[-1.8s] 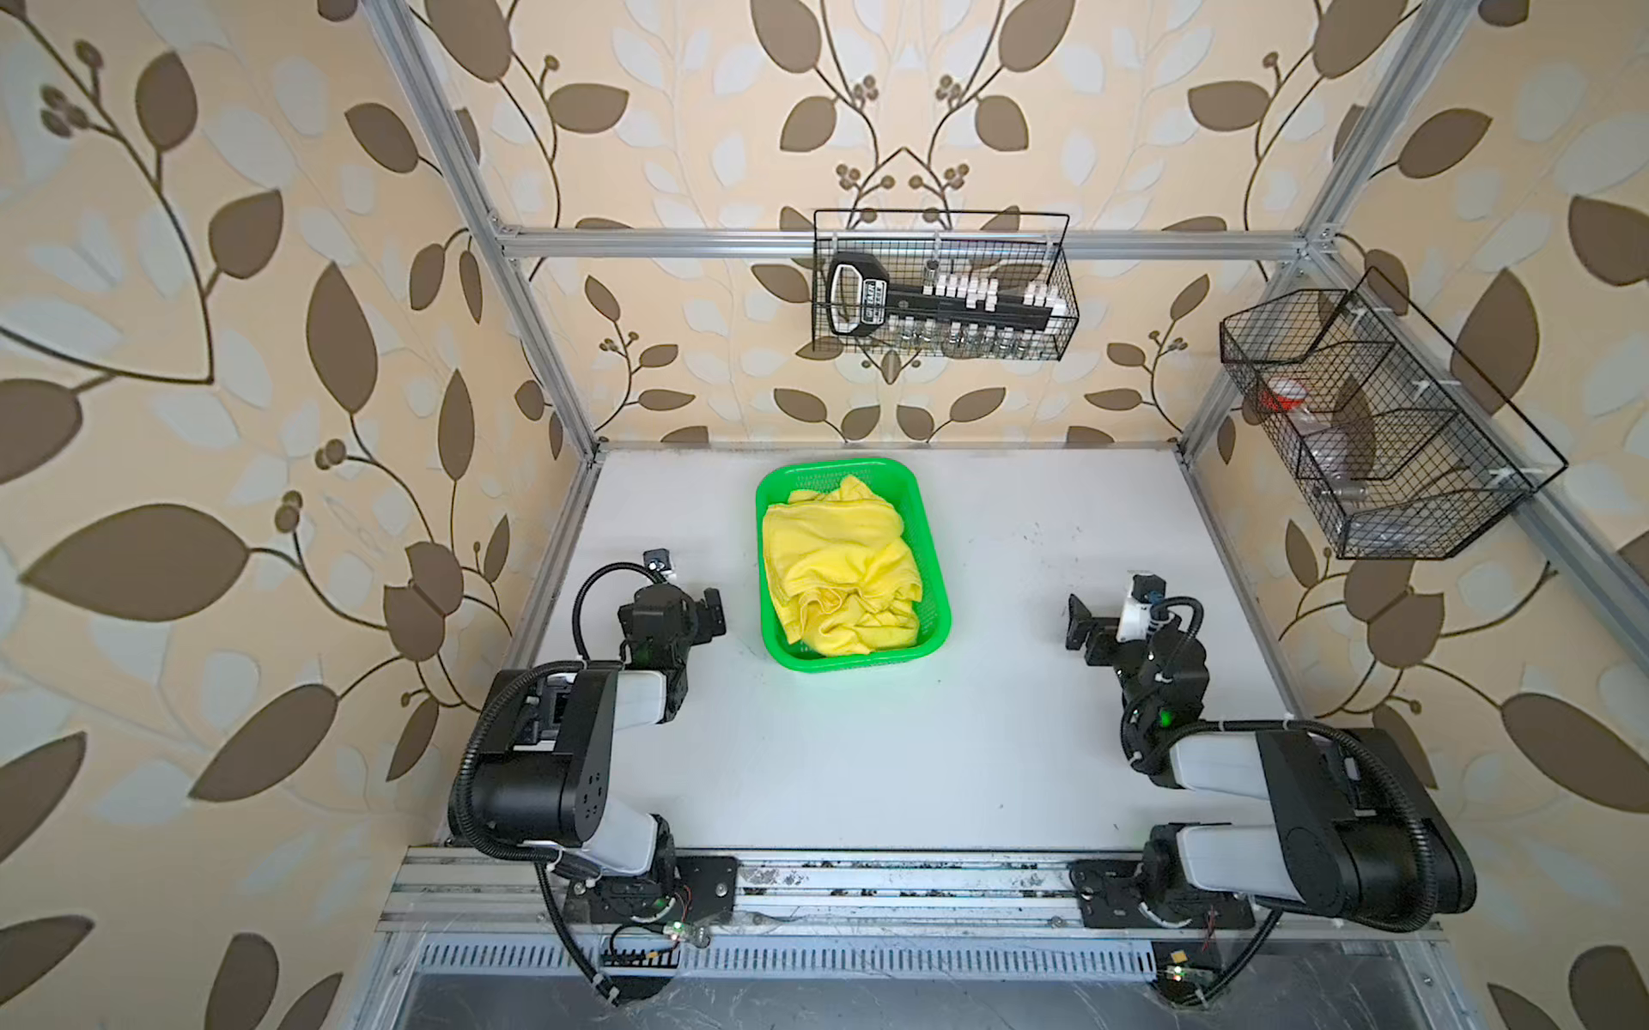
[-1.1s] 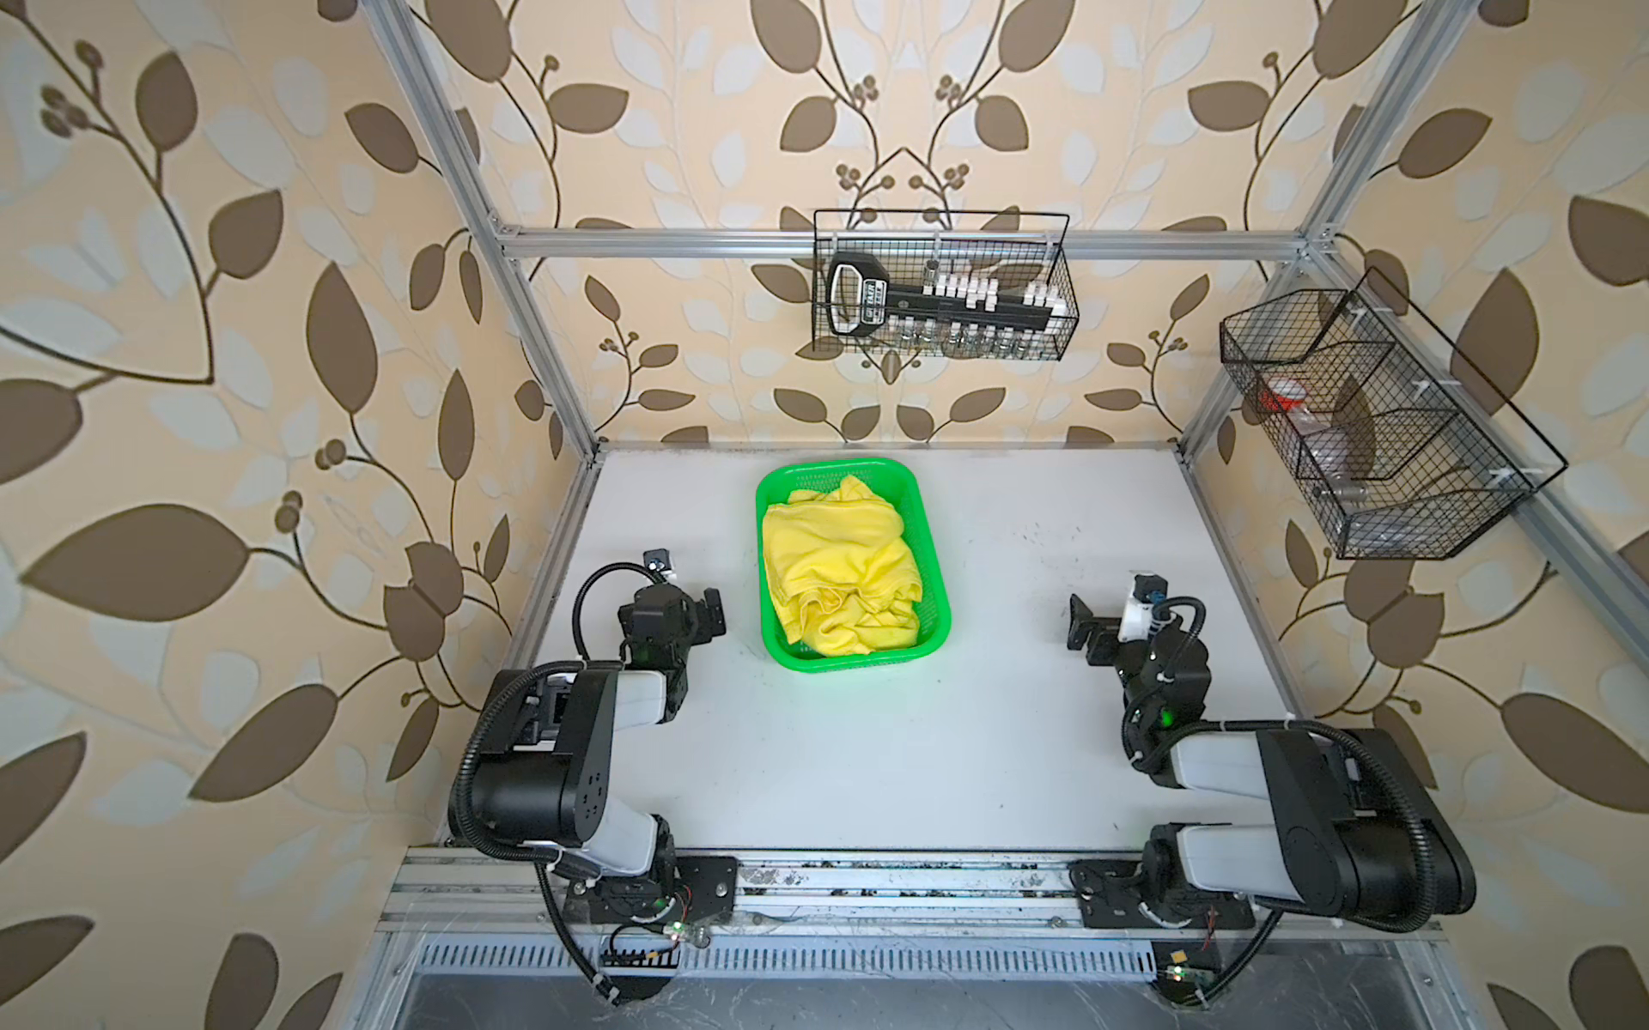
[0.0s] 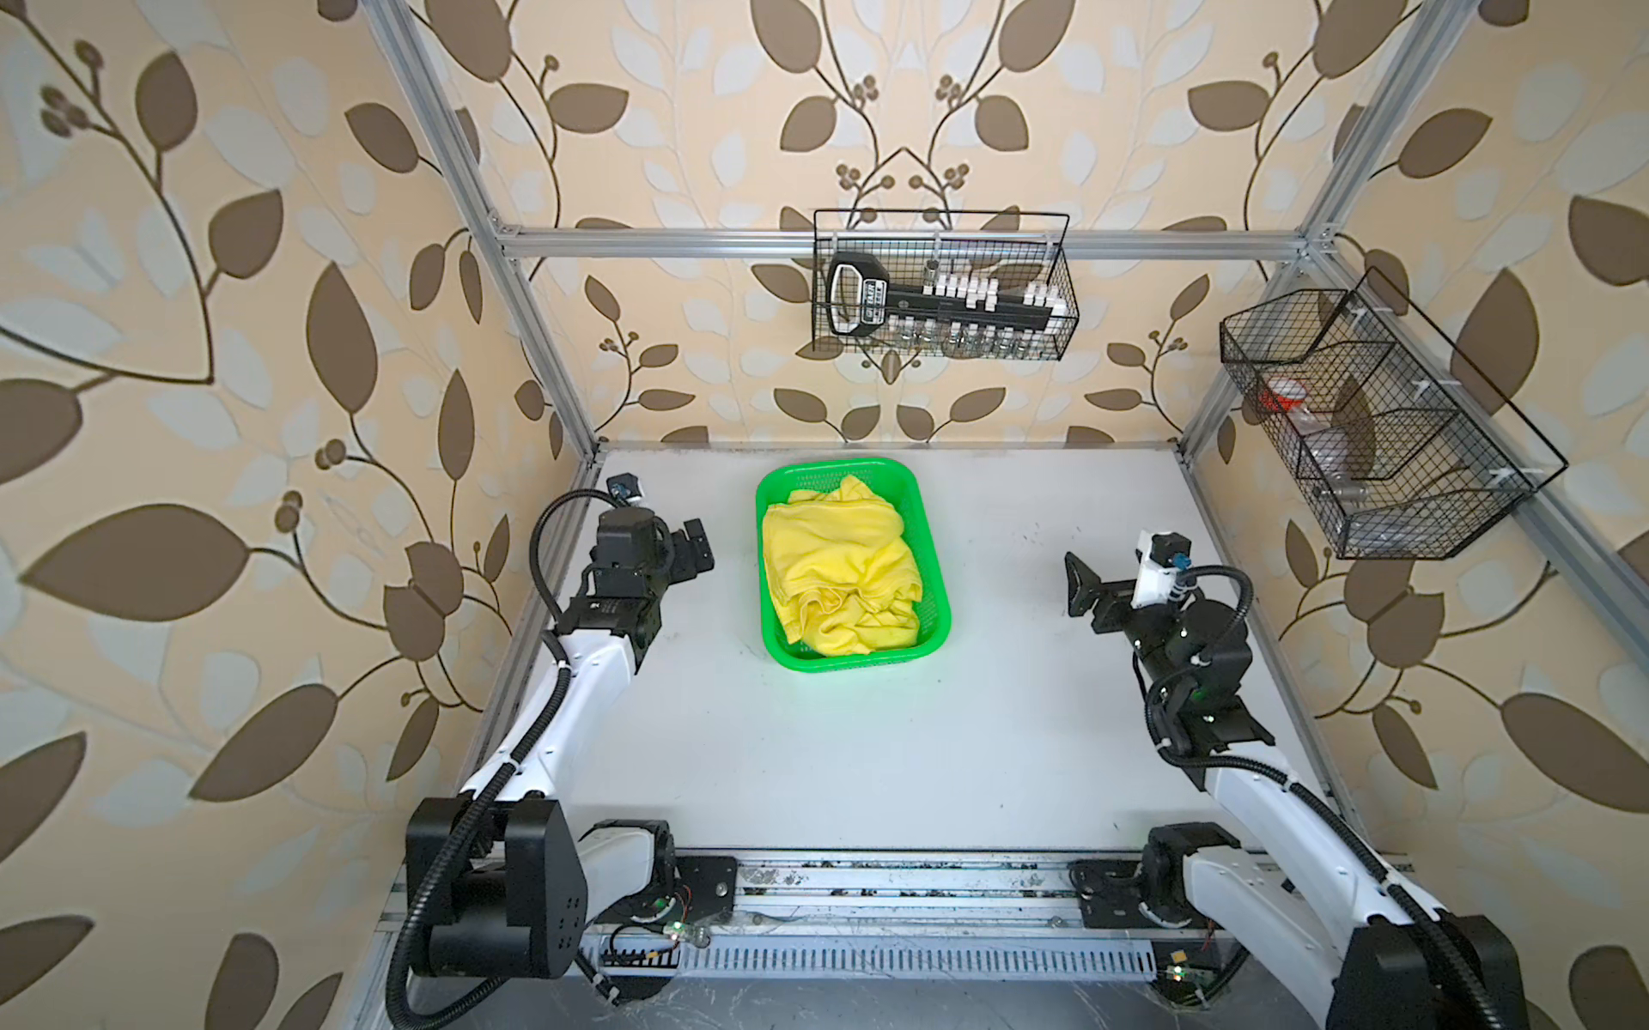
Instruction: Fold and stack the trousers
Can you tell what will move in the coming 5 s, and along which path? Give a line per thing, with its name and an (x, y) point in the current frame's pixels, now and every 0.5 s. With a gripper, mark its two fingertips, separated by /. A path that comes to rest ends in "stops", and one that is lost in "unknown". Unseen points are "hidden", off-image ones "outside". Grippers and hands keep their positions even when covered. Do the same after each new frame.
yellow trousers: (840, 569) (840, 569) (840, 569) (840, 569) (846, 569) (887, 547) (967, 537) (1005, 573) (992, 621) (977, 662) (968, 680)
green plastic basket: (853, 561) (853, 561) (853, 561) (853, 561) (853, 561) (853, 561) (849, 559) (824, 539) (779, 501) (737, 469) (734, 466)
robot's left gripper: (632, 546)/(696, 529) (698, 590)/(753, 569) (716, 602)/(765, 578) (717, 607)/(766, 582) (718, 610)/(767, 584) (738, 610)/(782, 587) (757, 591)/(781, 581) (759, 580)/(767, 577) (732, 554)/(736, 548) (739, 522)/(740, 515) (745, 529)/(754, 493)
robot's right gripper: (1069, 556)/(1134, 549) (971, 557)/(1020, 536) (852, 579)/(896, 558) (816, 593)/(859, 569) (838, 594)/(841, 592) (904, 502)/(907, 501) (1004, 479)/(1008, 477) (1071, 482)/(1075, 481) (1048, 539)/(1052, 539) (983, 605)/(985, 604) (936, 631)/(950, 624)

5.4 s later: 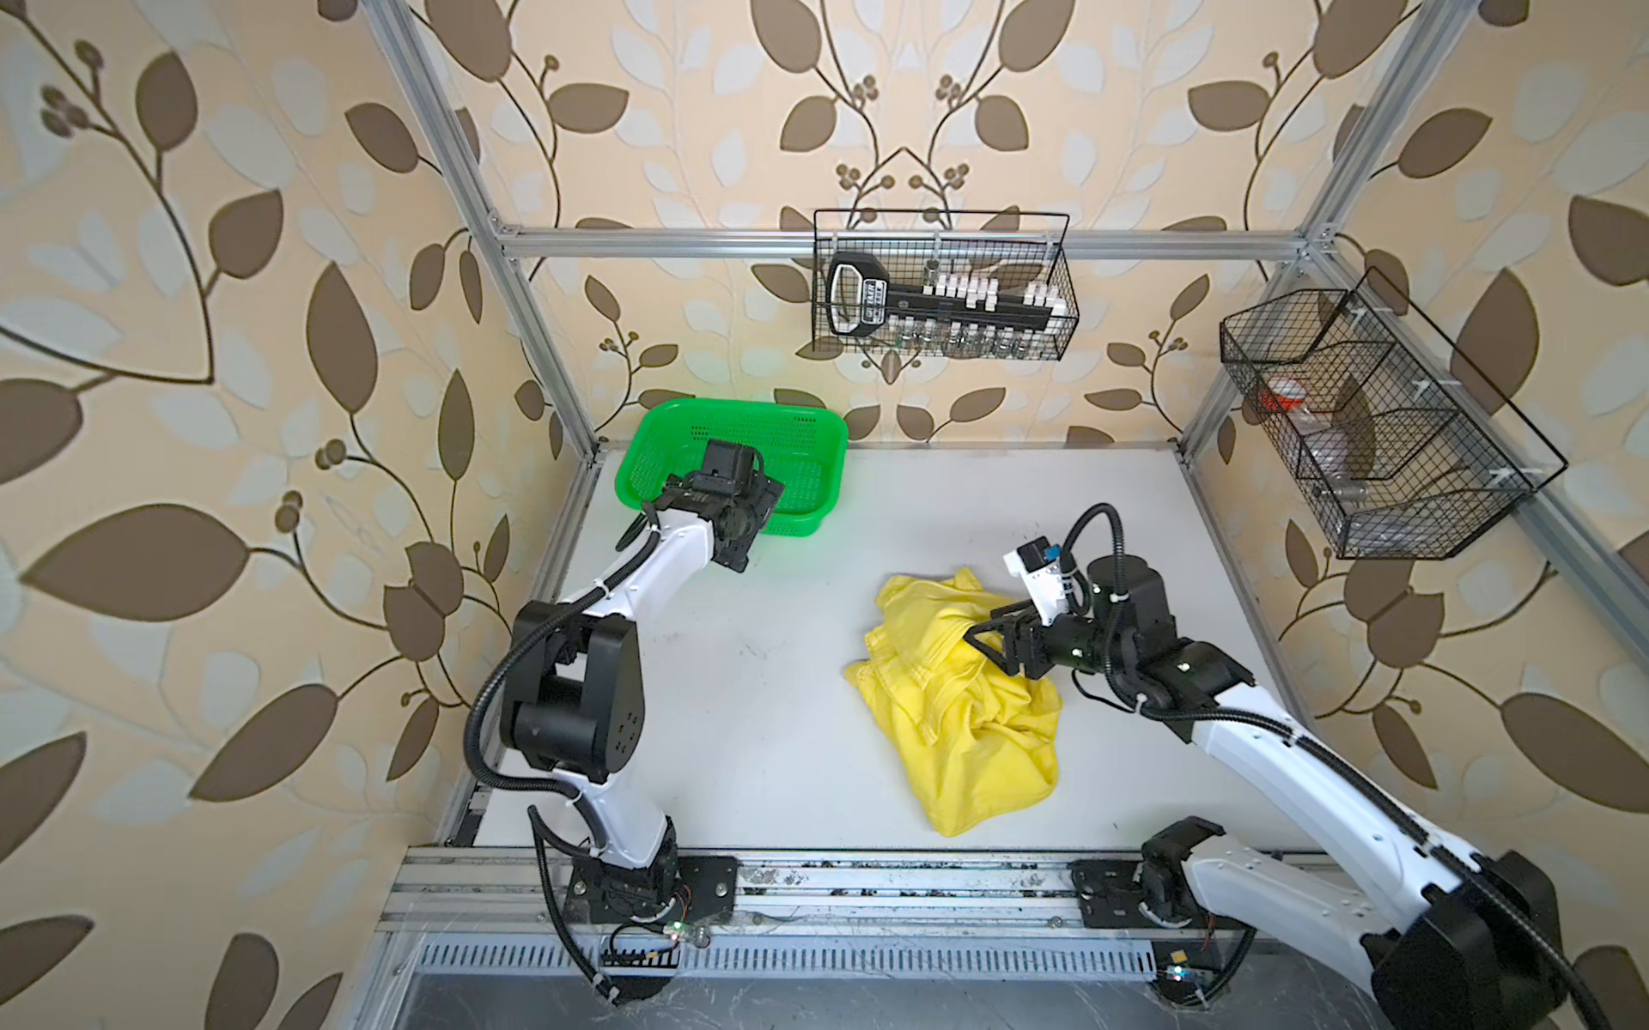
yellow trousers: (961, 695) (966, 699) (967, 700) (966, 690) (956, 669) (939, 666) (928, 653) (901, 628) (878, 650) stops
robot's left gripper: (744, 546)/(770, 492) (786, 679)/(838, 640) (854, 719)/(888, 700) (888, 681)/(890, 680) (876, 596)/(877, 596) (869, 599)/(871, 599) (813, 572)/(815, 572) (698, 591)/(700, 591) (635, 669)/(650, 662) (618, 646)/(677, 613) (640, 654)/(698, 619)
robot's right gripper: (964, 634)/(990, 618) (1001, 665)/(1032, 658) (993, 690)/(1013, 686) (1008, 669)/(1009, 669) (1019, 621)/(1036, 615) (938, 672)/(970, 643) (1050, 586)/(1052, 586) (1171, 576)/(1173, 576) (1172, 635)/(1197, 642) (1141, 584)/(1188, 598) (1044, 665)/(1087, 673)

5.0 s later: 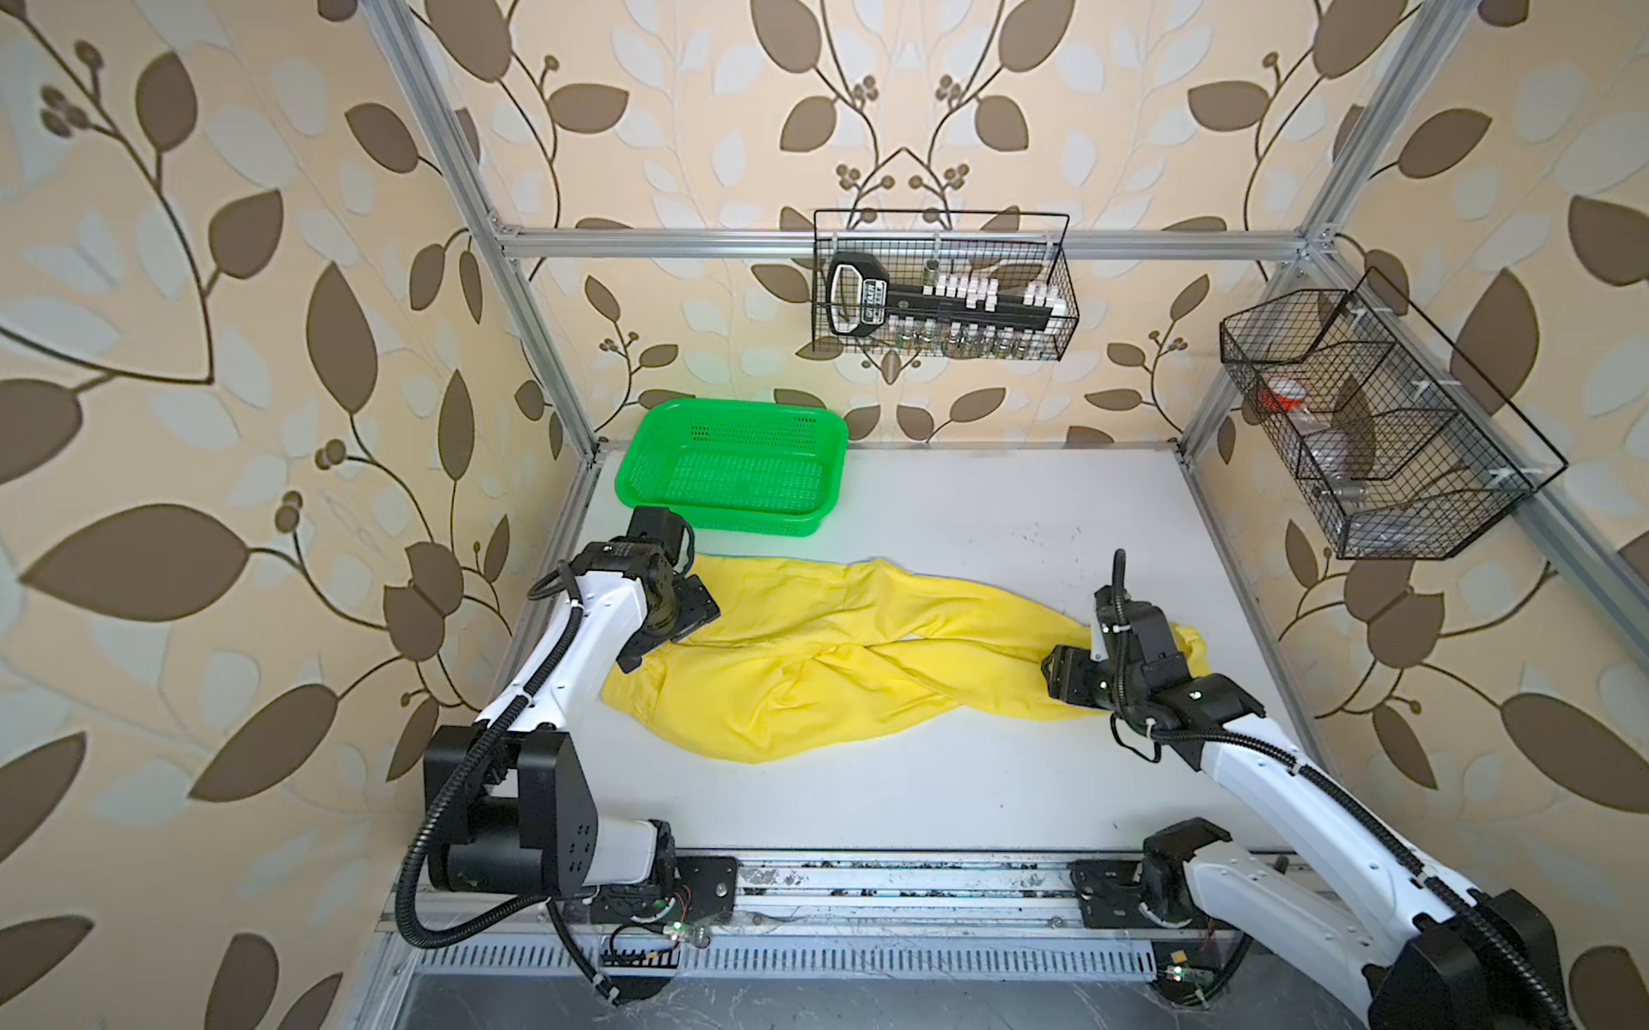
yellow trousers: (868, 654) (886, 657) (896, 653) (904, 650) (906, 647) (900, 657) (888, 669) (870, 674) stops
robot's left gripper: (640, 654)/(698, 619) (614, 748)/(651, 703) (641, 760)/(670, 720) (664, 708)/(669, 702) (660, 673)/(661, 672) (630, 681)/(630, 680) (621, 716)/(622, 715) (619, 740)/(649, 699) (761, 714)/(798, 688) (831, 706)/(866, 693) (867, 718)/(905, 719)
robot's right gripper: (1044, 665)/(1087, 673) (1044, 694)/(1089, 709) (1044, 678)/(1087, 690) (1078, 646)/(1126, 660) (1088, 687)/(1143, 719) (1110, 683)/(1164, 716) (1095, 668)/(1142, 690) (1020, 620)/(1069, 610) (1026, 750)/(1044, 704) (1048, 740)/(1060, 708) (1052, 710)/(1053, 709)

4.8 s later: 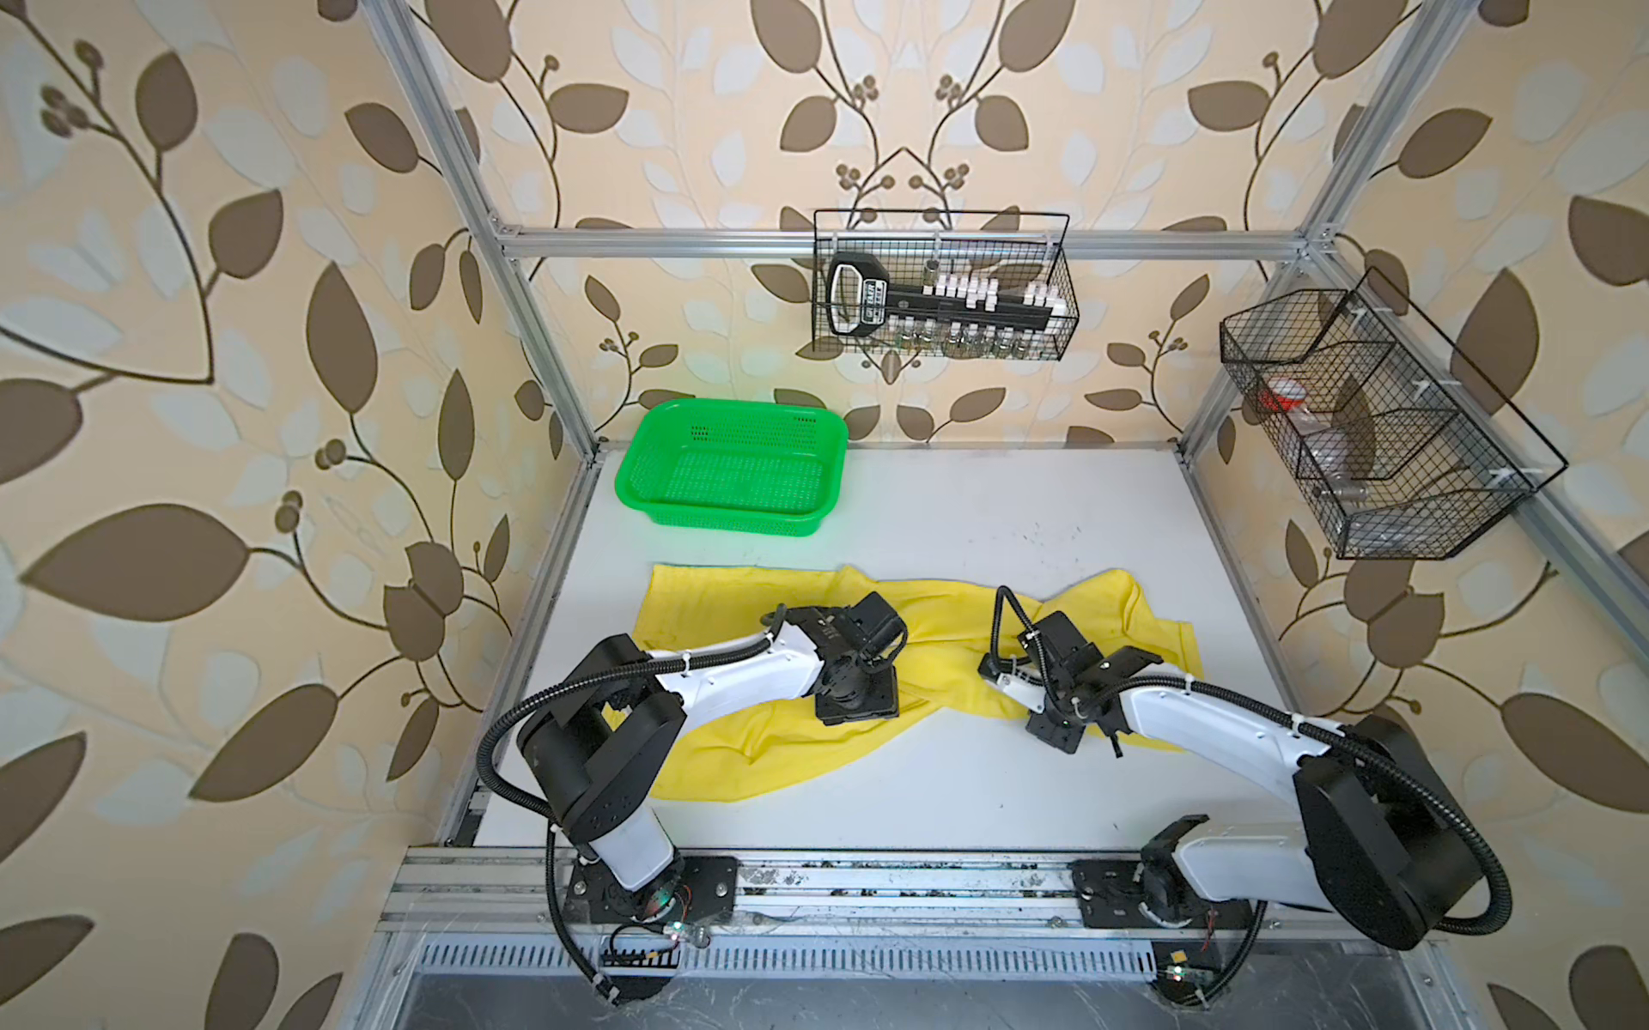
yellow trousers: (866, 672) (861, 677) (864, 681) (864, 684) (857, 689) (850, 693) (850, 693) (853, 695) (857, 699) (875, 707) (879, 711)
robot's left gripper: (857, 713)/(894, 709) (896, 722)/(911, 726) (897, 735)/(898, 735) (868, 780)/(871, 783) (883, 682)/(926, 694) (964, 647)/(1009, 660) (988, 661)/(1017, 670) (1003, 669)/(1010, 671) (1017, 669)/(1020, 670) (1035, 678)/(1045, 681) (1018, 622)/(1055, 631)
robot's right gripper: (1043, 718)/(1046, 711) (1072, 670)/(1073, 669) (1085, 621)/(1085, 620) (1047, 625)/(1048, 624) (1036, 611)/(1074, 595) (1135, 673)/(1182, 711) (1135, 726)/(1174, 773) (1167, 734)/(1168, 735) (1268, 672)/(1269, 673) (1290, 721)/(1291, 723) (1286, 728)/(1287, 729)

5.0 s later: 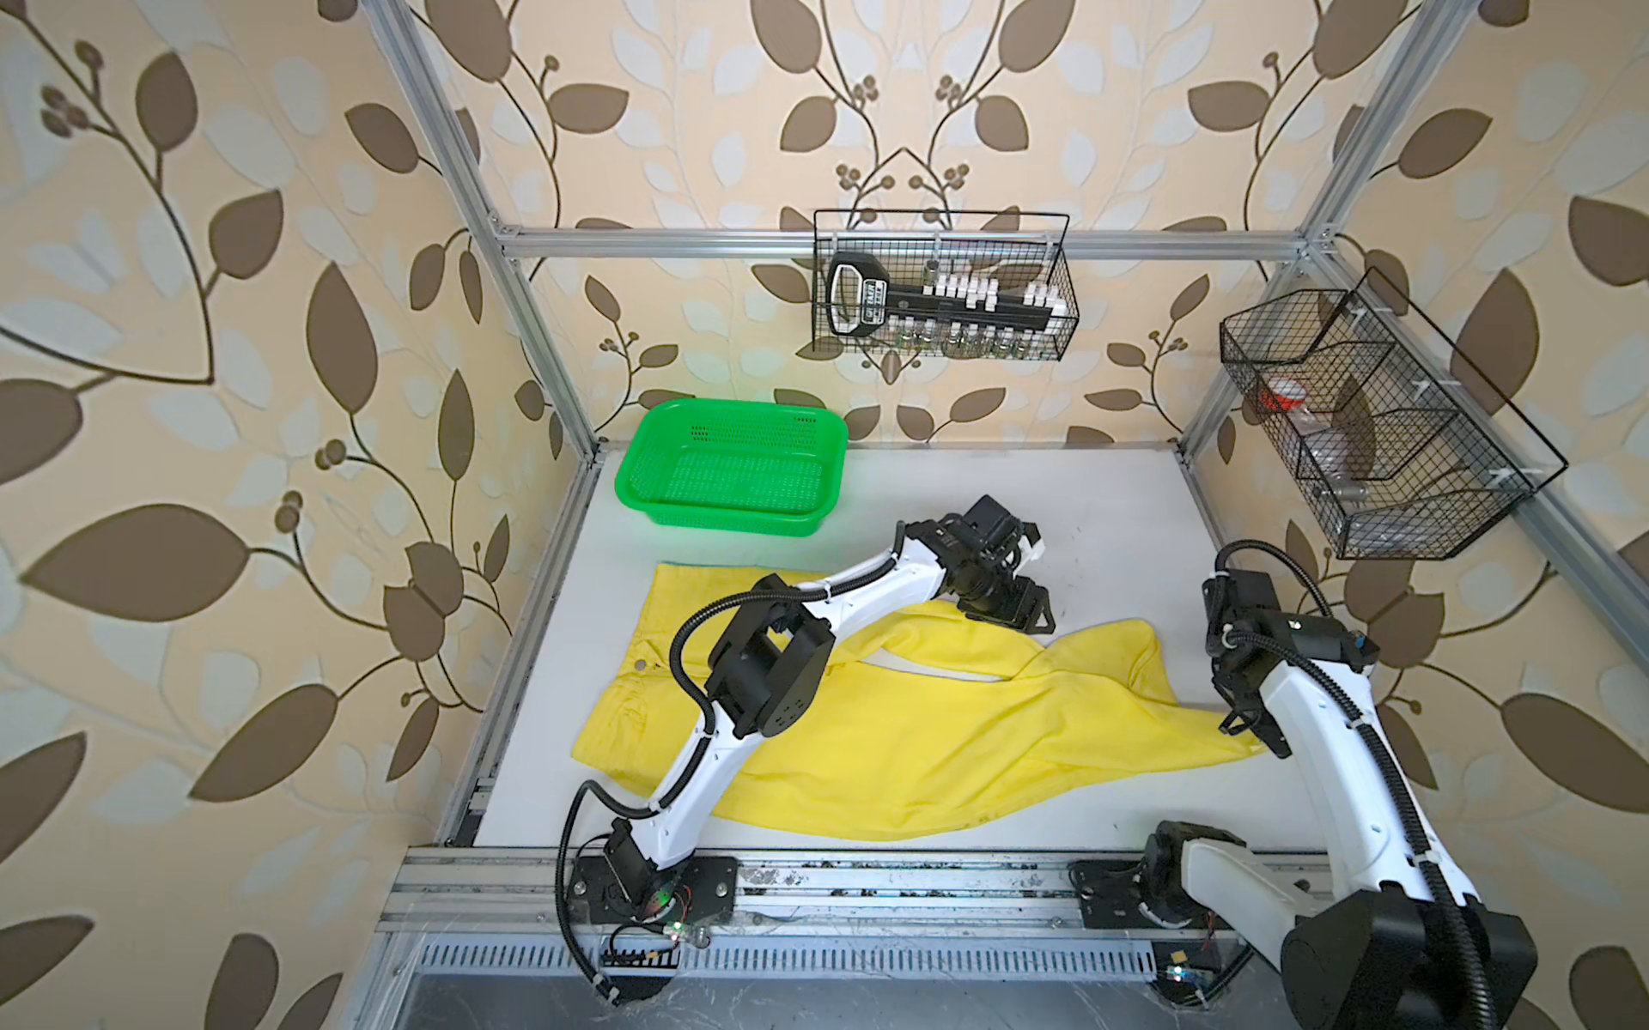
yellow trousers: (879, 711) (879, 711) (873, 706) (873, 703) (880, 703) (900, 703) (905, 703) stops
robot's left gripper: (1018, 622)/(1055, 631) (1017, 638)/(1043, 644) (937, 579)/(958, 585) (914, 567)/(950, 572) (924, 622)/(964, 626) (888, 695)/(922, 700) (878, 686)/(917, 694) (859, 610)/(911, 615) (804, 598)/(857, 596) (786, 607)/(838, 603) (776, 629)/(824, 627)
robot's right gripper: (1286, 728)/(1287, 729) (1286, 735)/(1287, 736) (1258, 718)/(1259, 719) (1262, 695)/(1263, 696) (1249, 667)/(1250, 669) (1193, 616)/(1206, 633) (1166, 596)/(1195, 620) (1052, 606)/(1092, 608) (1041, 631)/(1063, 625) (1078, 560)/(1079, 559) (1101, 492)/(1102, 491)

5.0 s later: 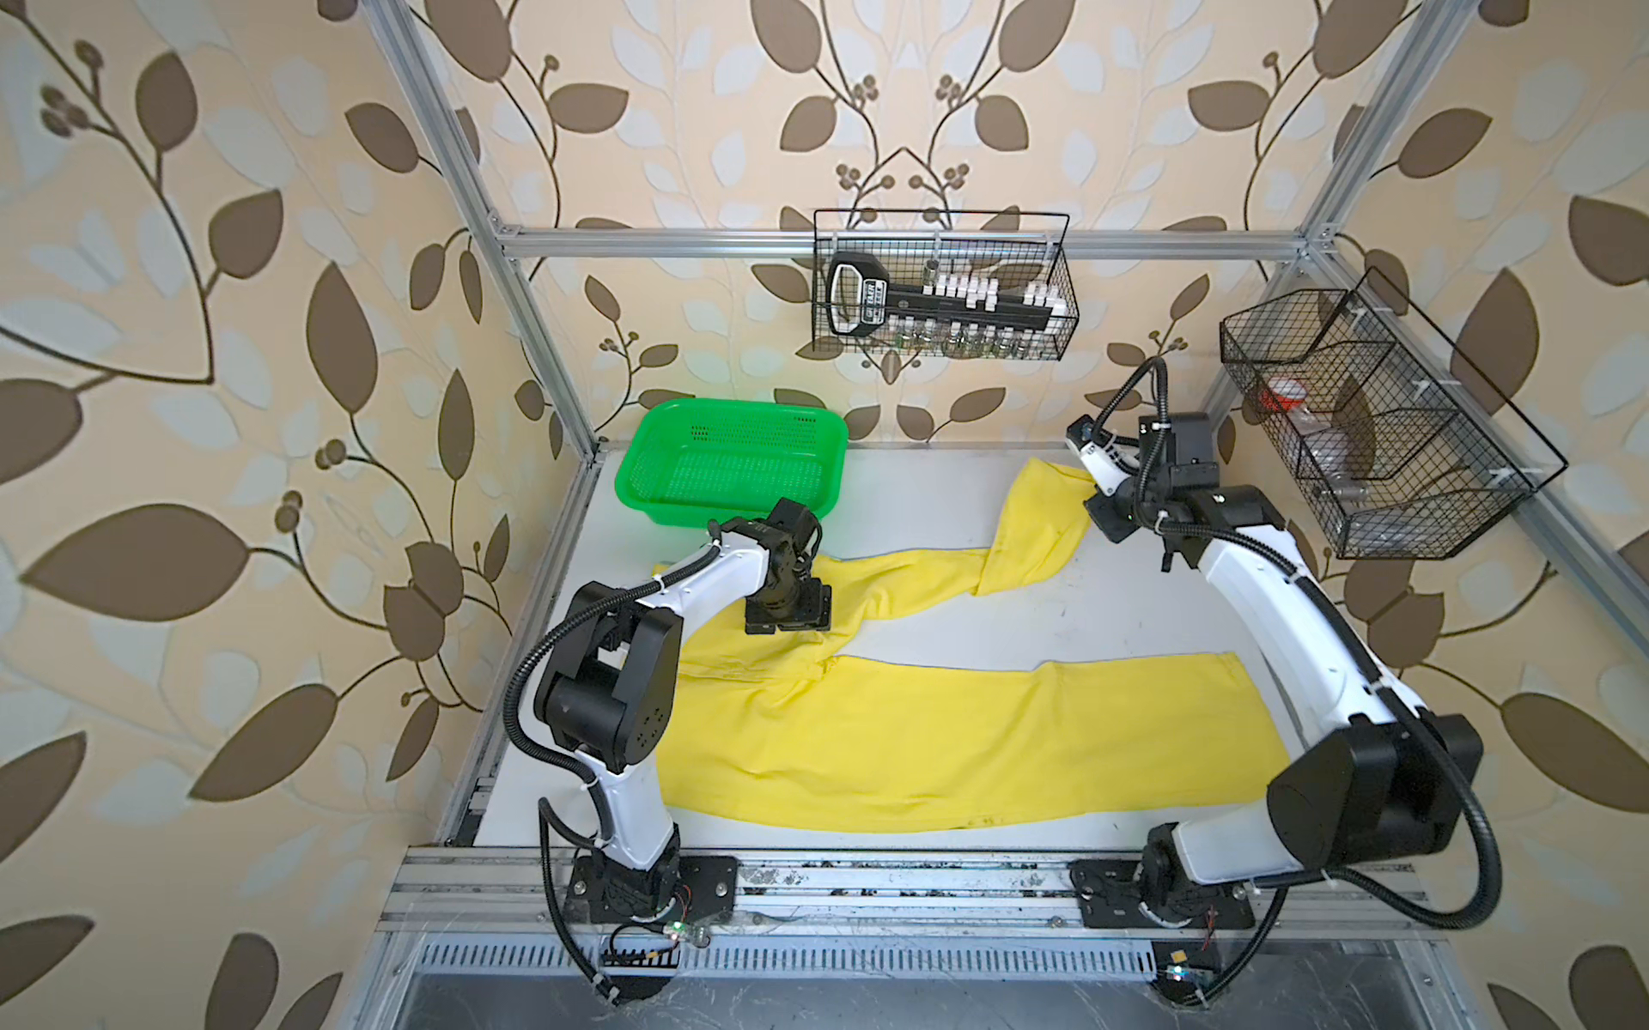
robot's left gripper: (777, 629)/(825, 627) (778, 620)/(824, 619) (778, 614)/(824, 613) (789, 610)/(835, 606) (792, 593)/(841, 588) (789, 589)/(839, 583) (788, 607)/(836, 602) (779, 615)/(826, 609) (784, 585)/(831, 577) (802, 587)/(845, 579) (802, 602)/(832, 599)
robot's right gripper: (1100, 491)/(1101, 490) (1102, 614)/(1103, 613) (1070, 710)/(1077, 676) (1076, 594)/(1124, 592) (1091, 634)/(1135, 644) (1107, 619)/(1108, 619) (1131, 497)/(1132, 497) (1150, 554)/(1151, 553) (1171, 620)/(1171, 619) (1185, 579)/(1186, 578) (1188, 599)/(1189, 598)

